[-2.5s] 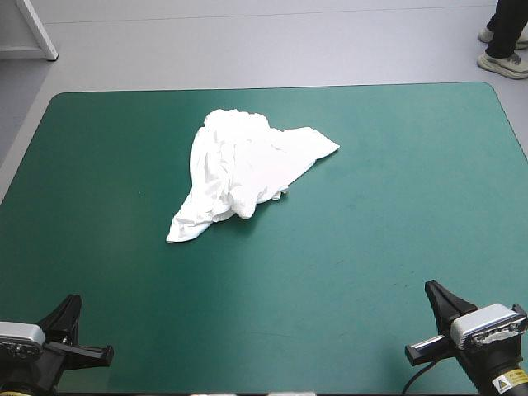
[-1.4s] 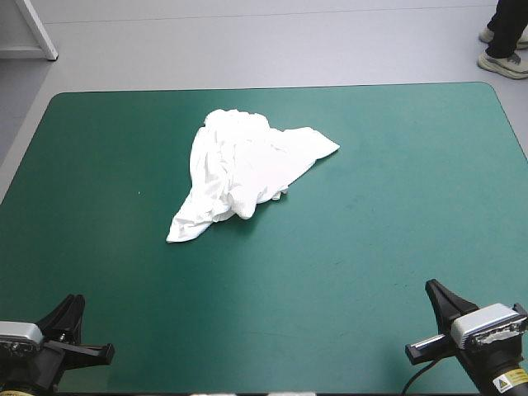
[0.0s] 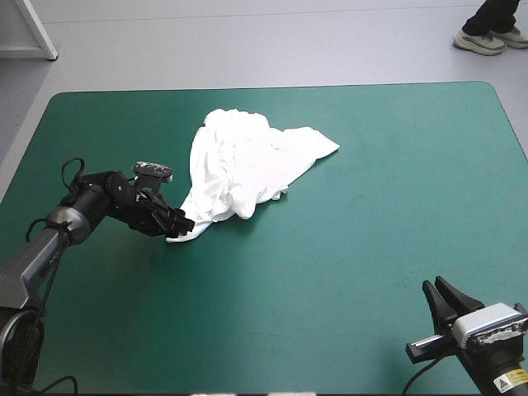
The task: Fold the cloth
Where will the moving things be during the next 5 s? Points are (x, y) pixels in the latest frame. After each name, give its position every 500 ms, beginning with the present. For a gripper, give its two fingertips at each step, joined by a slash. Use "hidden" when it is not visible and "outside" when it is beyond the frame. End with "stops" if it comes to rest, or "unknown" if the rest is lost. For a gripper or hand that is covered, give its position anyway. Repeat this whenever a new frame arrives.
white T-shirt: (242, 167) (242, 166) (243, 166) (243, 166) (243, 166) (243, 165) (244, 164) (252, 152) (258, 133) (253, 143) (252, 199)
left gripper: (183, 214)/(176, 235) (187, 212)/(183, 223) (189, 212)/(187, 218) (189, 212)/(187, 217) (189, 212)/(187, 217) (188, 206)/(186, 211) (186, 199)/(184, 203) (168, 127)/(166, 132) (97, 38)/(97, 41) (26, 0)/(26, 1) (10, 12)/(14, 14)
right gripper: (426, 282)/(439, 277) (419, 249)/(435, 244) (370, 191)/(382, 178) (333, 155)/(339, 140) (323, 146)/(326, 136) (320, 142)/(322, 134) (319, 139)/(320, 134) (328, 72)/(330, 67) (379, 19)/(381, 18) (469, 0)/(473, 0) (489, 1)/(494, 0)

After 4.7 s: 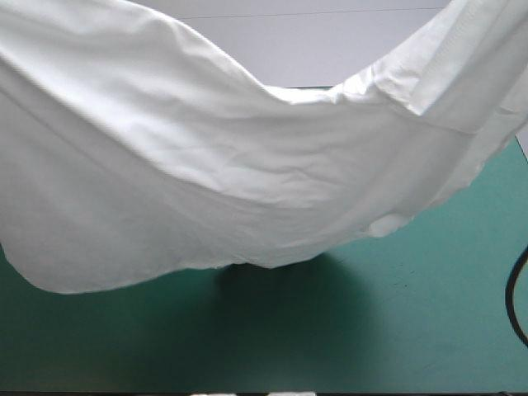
white T-shirt: (248, 157) (256, 225) (256, 183) (259, 195) (261, 205) stops
left gripper: (0, 0)/(0, 0) (22, 19)/(29, 23) (129, 13)/(132, 18) (154, 62)/(153, 75) (178, 118)/(174, 138) (204, 203)/(197, 226) (229, 289)/(219, 314) (232, 285)/(221, 308) (229, 280)/(226, 290) stops
right gripper: (516, 0)/(521, 0) (466, 3)/(472, 1) (377, 21)/(379, 16) (375, 49)/(378, 38) (377, 76)/(380, 60) (396, 103)/(398, 84) (415, 130)/(416, 108) (403, 169)/(409, 149) (378, 171)/(383, 150) (366, 163)/(370, 146) (353, 156)/(356, 142)

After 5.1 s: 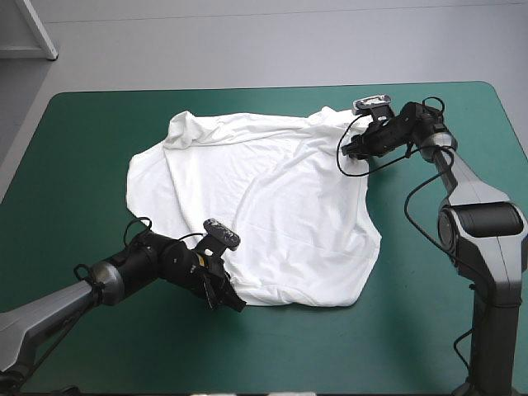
white T-shirt: (262, 204) (263, 200) (269, 160) (262, 124) (256, 122) (336, 165) (310, 180) (313, 188) stops
left gripper: (229, 281)/(227, 288) (225, 268)/(223, 274) (157, 161)/(158, 167) (43, 37)/(43, 39) (10, 3)/(10, 3) (197, 59)/(198, 64) (211, 96)/(212, 101) (214, 126)/(213, 132) (204, 124)/(199, 139) (195, 129)/(187, 150) (202, 187)/(194, 211)
right gripper: (351, 154)/(354, 141) (356, 132)/(358, 124) (380, 60)/(382, 54) (480, 16)/(481, 12) (525, 20)/(525, 16) (457, 10)/(461, 4) (390, 60)/(393, 55) (381, 99)/(384, 92) (397, 77)/(402, 61) (411, 62)/(418, 38) (402, 118)/(407, 98)

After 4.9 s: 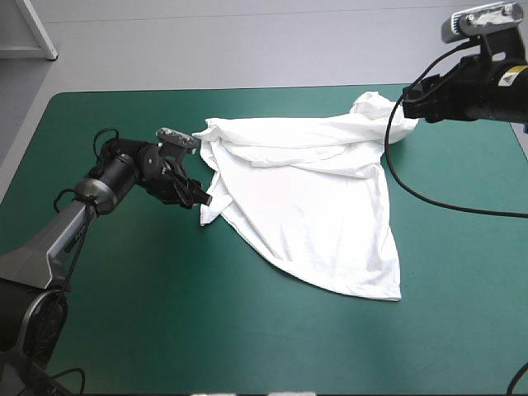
white T-shirt: (314, 188) (314, 188) (314, 188) (315, 188) (315, 188) (311, 182) (305, 173) (297, 165) (301, 144) (280, 116) (279, 162)
left gripper: (199, 183)/(191, 207) (211, 196)/(203, 220) (211, 201)/(206, 221) (214, 204)/(212, 211) (214, 205)/(212, 210) (208, 194)/(207, 200) (199, 178)/(198, 183) (163, 114)/(164, 119) (53, 0)/(58, 2) (0, 0)/(0, 0) (31, 0)/(35, 0)
right gripper: (404, 106)/(408, 87) (398, 150)/(406, 126) (396, 182)/(400, 158) (399, 233)/(405, 208) (395, 283)/(402, 258) (387, 271)/(392, 254) (382, 228)/(384, 221) (422, 107)/(426, 102) (526, 4)/(526, 0) (526, 0)/(526, 0) (525, 0)/(526, 0)

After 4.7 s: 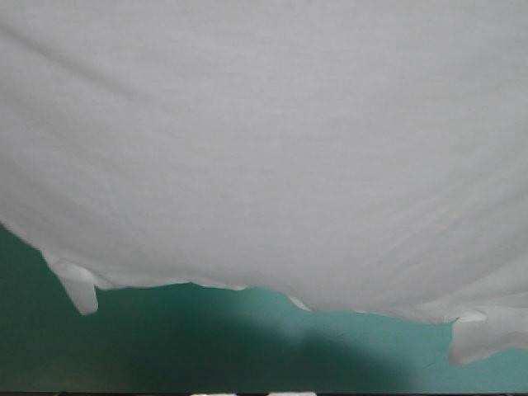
white T-shirt: (276, 116) (280, 188) (270, 90) (275, 76) (279, 105) (280, 153) (284, 198) (285, 219) (285, 224) stops
left gripper: (0, 0)/(0, 0) (48, 0)/(54, 0) (67, 0)/(70, 0) (106, 44)/(107, 46) (137, 125)/(137, 129) (142, 203)/(142, 208) (134, 278)/(134, 283) (133, 304)/(132, 320) (138, 270)/(137, 291) (146, 205)/(144, 227) (156, 168)/(153, 190)
right gripper: (526, 0)/(526, 0) (524, 0)/(526, 0) (441, 0)/(445, 0) (409, 28)/(411, 25) (395, 119)/(396, 114) (394, 223)/(395, 218) (410, 299)/(412, 294) (412, 335)/(414, 319) (411, 315)/(415, 294) (412, 269)/(418, 247) (413, 238)/(419, 215)

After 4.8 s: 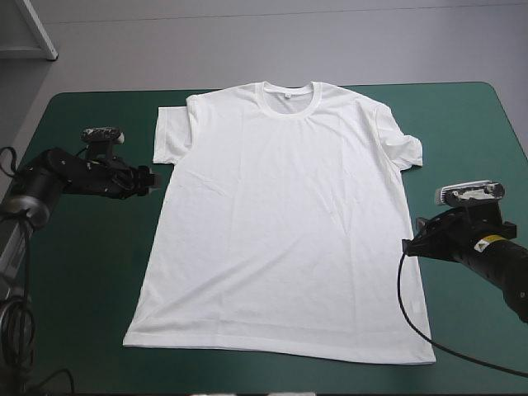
white T-shirt: (285, 224) (285, 224) (285, 224) (285, 224) (285, 224) (285, 224) (286, 223) (290, 190) (290, 141) (283, 115) (274, 101)
left gripper: (151, 168)/(148, 191) (162, 168)/(158, 189) (173, 168)/(168, 188) (175, 170)/(172, 186) (176, 174)/(174, 183) (177, 175)/(175, 182) (178, 174)/(176, 181) (165, 116)/(164, 122) (137, 52)/(136, 58) (129, 34)/(128, 40) (135, 33)/(135, 39)
right gripper: (413, 242)/(419, 219) (413, 232)/(419, 210) (413, 223)/(419, 201) (404, 211)/(409, 189) (393, 198)/(397, 178) (388, 190)/(391, 178) (389, 182)/(391, 176) (408, 119)/(410, 113) (433, 48)/(435, 42) (428, 29)/(430, 24) (407, 32)/(409, 26)

